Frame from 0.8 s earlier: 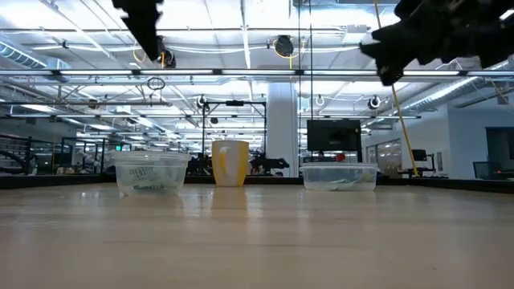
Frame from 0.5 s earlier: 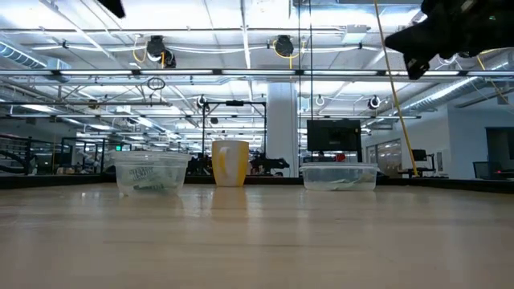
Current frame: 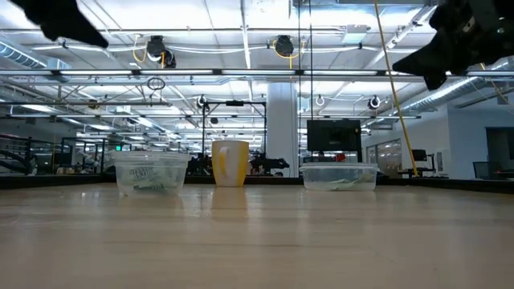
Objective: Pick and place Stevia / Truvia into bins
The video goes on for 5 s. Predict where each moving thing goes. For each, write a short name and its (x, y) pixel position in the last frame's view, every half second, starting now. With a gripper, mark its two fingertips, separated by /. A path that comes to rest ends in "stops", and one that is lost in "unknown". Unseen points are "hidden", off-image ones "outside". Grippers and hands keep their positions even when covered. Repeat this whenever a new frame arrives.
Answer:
robot's left gripper: (108, 43)/(108, 43) (94, 23)/(93, 23) (137, 32)/(136, 31) (114, 37)/(113, 36) (111, 43)/(109, 42) (113, 56)/(111, 54) (113, 59)/(111, 58) (114, 56)/(111, 54) stops
robot's right gripper: (398, 66)/(397, 66) (389, 55)/(389, 55) (391, 47)/(391, 47) (391, 50)/(391, 50) (392, 60)/(392, 60) (390, 70)/(390, 70) (396, 104)/(396, 104) (403, 106)/(403, 106) (403, 106)/(403, 106) (399, 97)/(399, 97) (398, 96)/(398, 96)

